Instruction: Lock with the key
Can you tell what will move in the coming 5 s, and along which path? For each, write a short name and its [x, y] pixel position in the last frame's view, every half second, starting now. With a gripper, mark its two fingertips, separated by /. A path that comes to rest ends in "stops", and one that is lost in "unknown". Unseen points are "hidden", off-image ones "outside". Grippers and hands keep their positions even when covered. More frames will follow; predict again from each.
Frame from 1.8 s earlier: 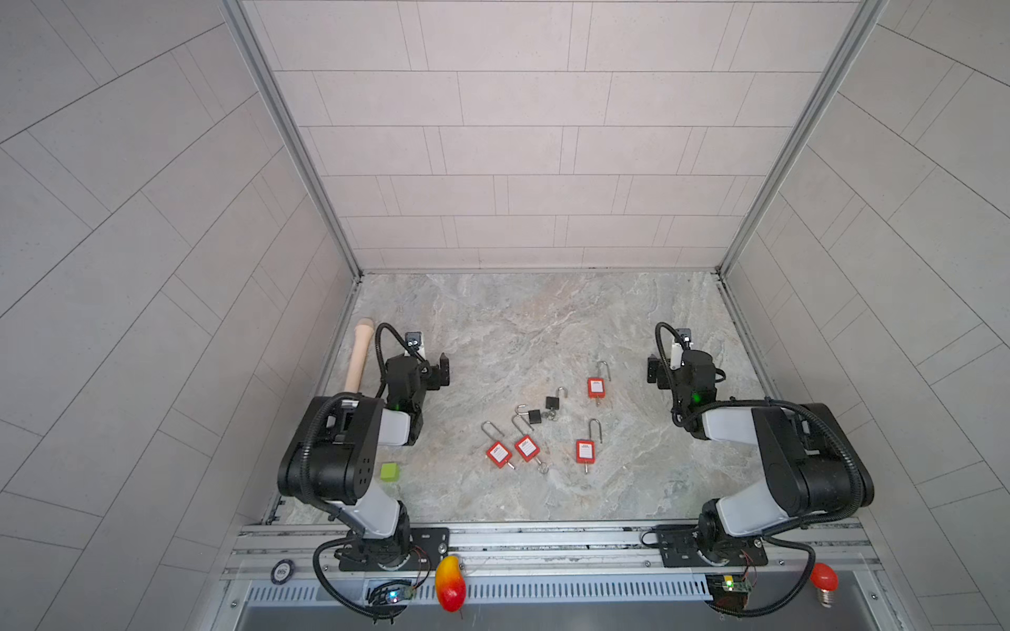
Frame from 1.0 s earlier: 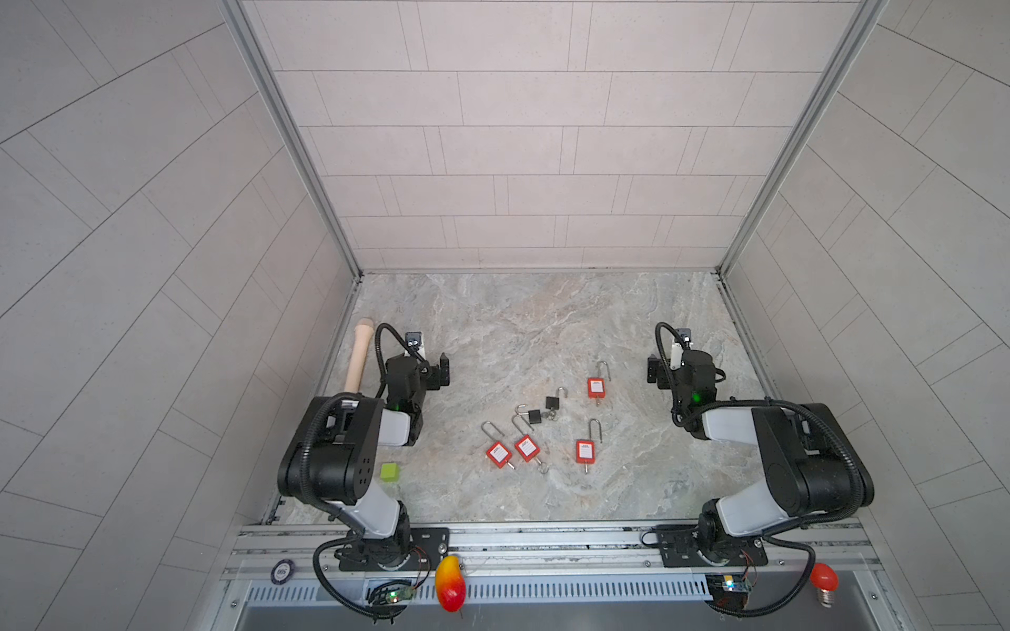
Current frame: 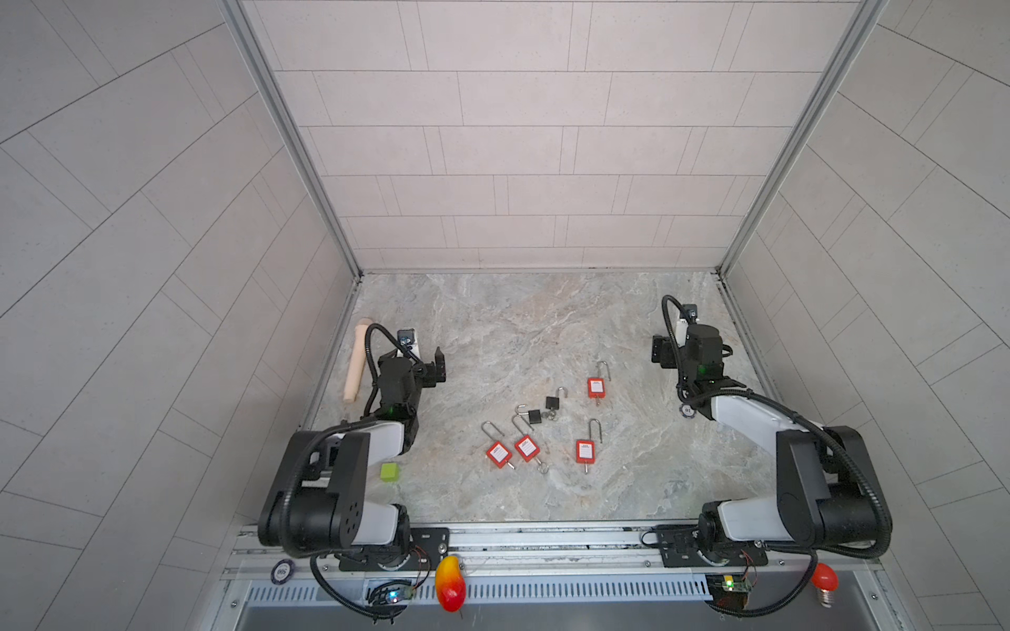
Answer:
red padlock with key: [597, 383] [597, 383] [597, 383] [597, 383] [597, 383] [597, 383] [585, 363] [579, 356] stops
left gripper: [439, 347]/[410, 347] [458, 335]/[429, 335] [474, 325]/[444, 325] [477, 326]/[448, 326] [480, 325]/[451, 325] [486, 322]/[458, 319] [517, 329]/[501, 318] [544, 340]/[534, 323] [556, 350]/[549, 333] [559, 352]/[555, 341] [560, 351]/[558, 344]
right gripper: [656, 336]/[685, 336] [628, 360]/[654, 357] [604, 380]/[627, 375] [591, 387]/[614, 383] [585, 390]/[607, 386] [587, 390]/[604, 386] [583, 374]/[593, 361] [581, 368]/[586, 350] stops

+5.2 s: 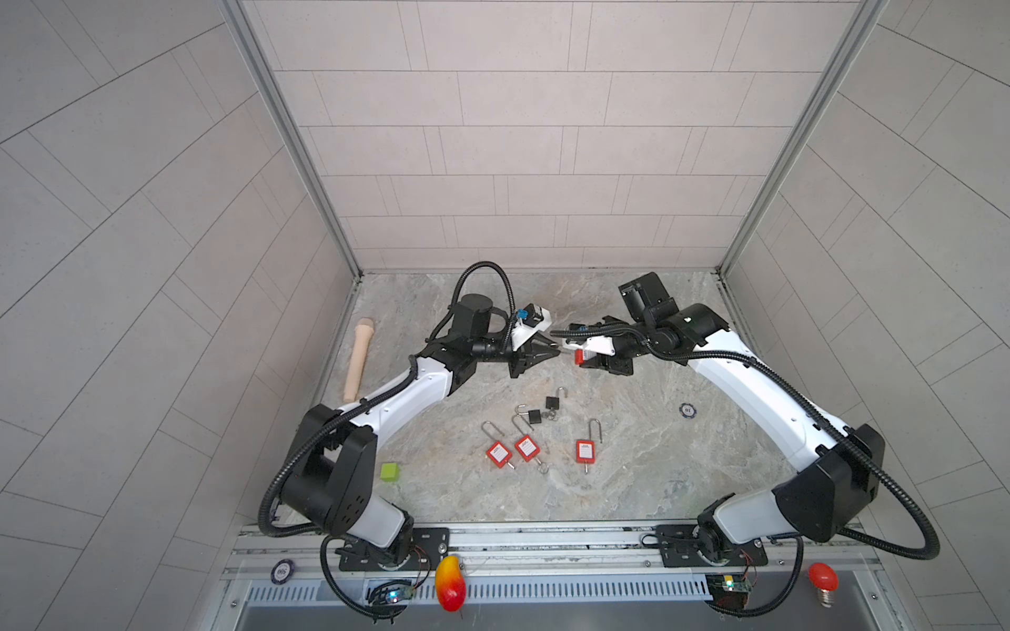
right gripper: [579, 366]/[584, 350] [579, 366]/[584, 350] [579, 368]/[568, 328] [594, 362]/[585, 316] [595, 361]/[588, 325] [594, 361]/[589, 335] stops

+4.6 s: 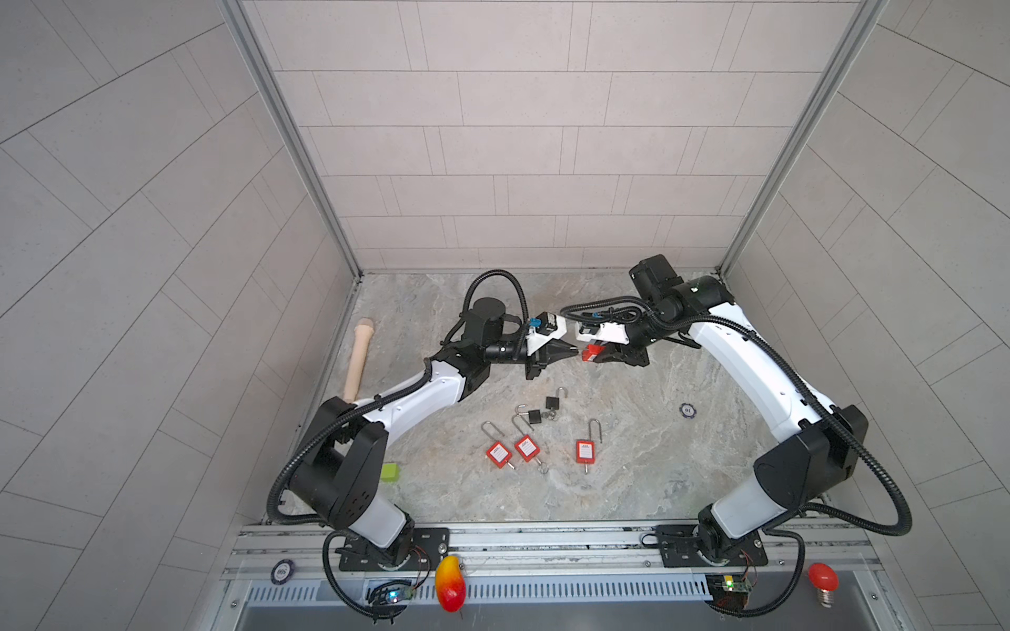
right gripper: [592, 361]/[593, 342] [591, 361]/[591, 333] [590, 360]/[588, 324] [599, 353]/[595, 310] [616, 348]/[614, 303] [625, 349]/[627, 315] [623, 351]/[628, 327] [616, 345]/[620, 331] stops

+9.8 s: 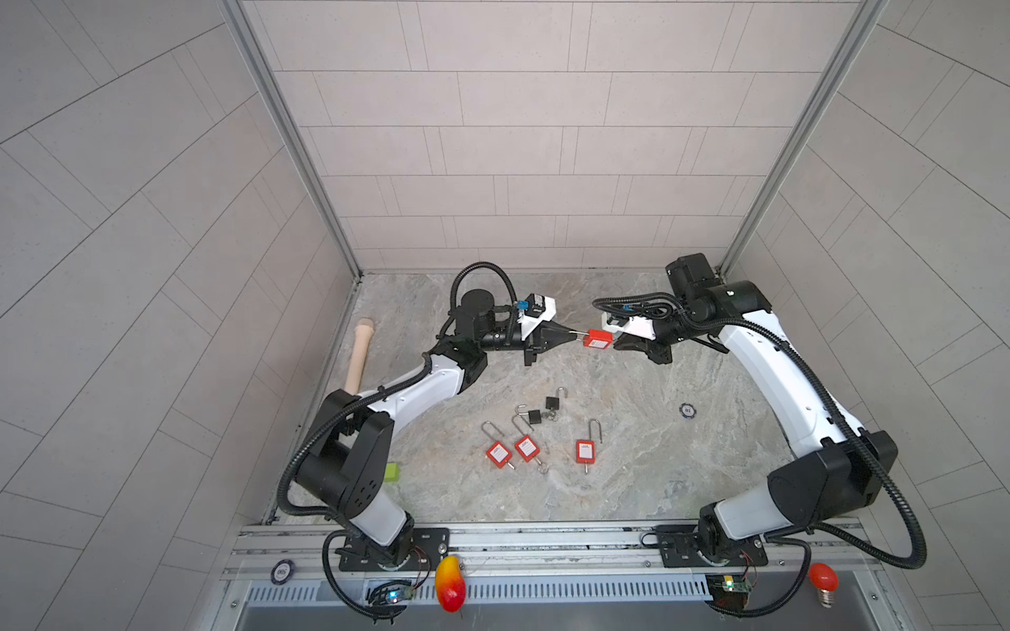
red padlock with key: [595, 338] [584, 335] [574, 332] [567, 331] [573, 350] [572, 363] [578, 367] stops
left gripper: [579, 336]/[578, 331] [570, 332]/[570, 327] [561, 328]/[562, 323] [555, 327]/[557, 322] [563, 342]/[568, 339] [563, 355]/[569, 352] [567, 359]/[573, 356] [563, 357]/[577, 354] [549, 336]/[565, 329] [522, 340]/[535, 328] [507, 348]/[521, 335]
right gripper: [612, 347]/[614, 342] [619, 347]/[622, 342] [626, 347]/[630, 341] [633, 345]/[638, 339] [630, 349]/[634, 341] [618, 360]/[619, 346] [612, 368]/[610, 350] [611, 369]/[608, 349] [607, 374]/[603, 354] [601, 374]/[595, 354] [599, 370]/[592, 349]

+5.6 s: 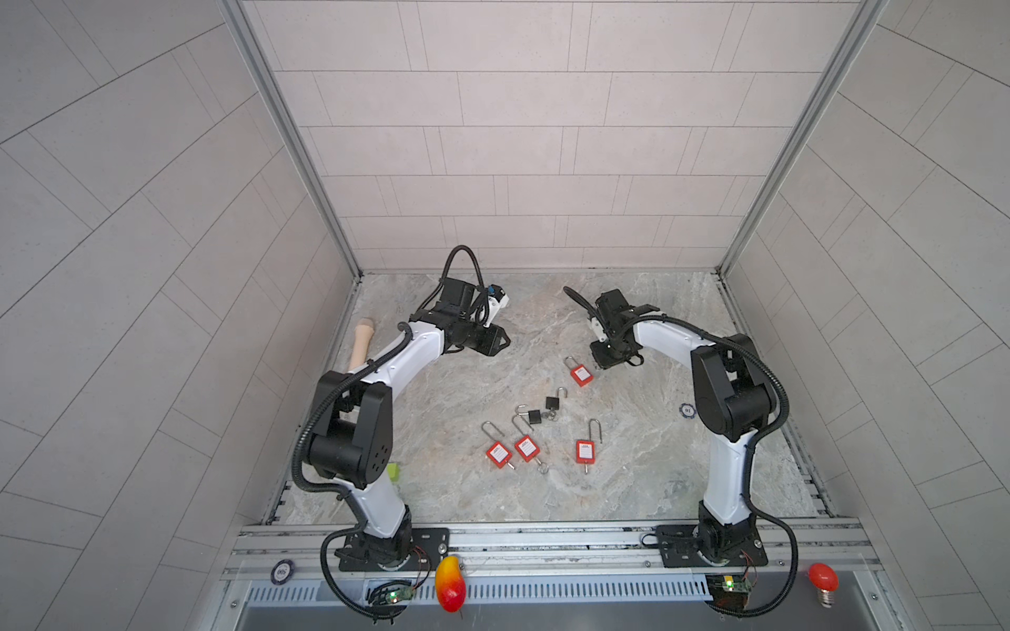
left gripper: [496, 355]/[511, 342] [493, 358]/[509, 345] [491, 361]/[506, 348] [488, 364]/[505, 351] [486, 367]/[504, 353] [483, 370]/[502, 351] [482, 372]/[501, 348] [484, 371]/[503, 347] [485, 371]/[504, 347] [495, 367]/[507, 347] [516, 358]/[510, 346]
right gripper: [600, 368]/[592, 347] [588, 371]/[591, 356] [575, 375]/[589, 364] [568, 375]/[589, 368] [567, 371]/[591, 364] [568, 394]/[593, 388] [576, 449]/[599, 444] [575, 457]/[598, 452] [577, 458]/[597, 453] [580, 450]/[597, 445] [585, 429]/[599, 423]

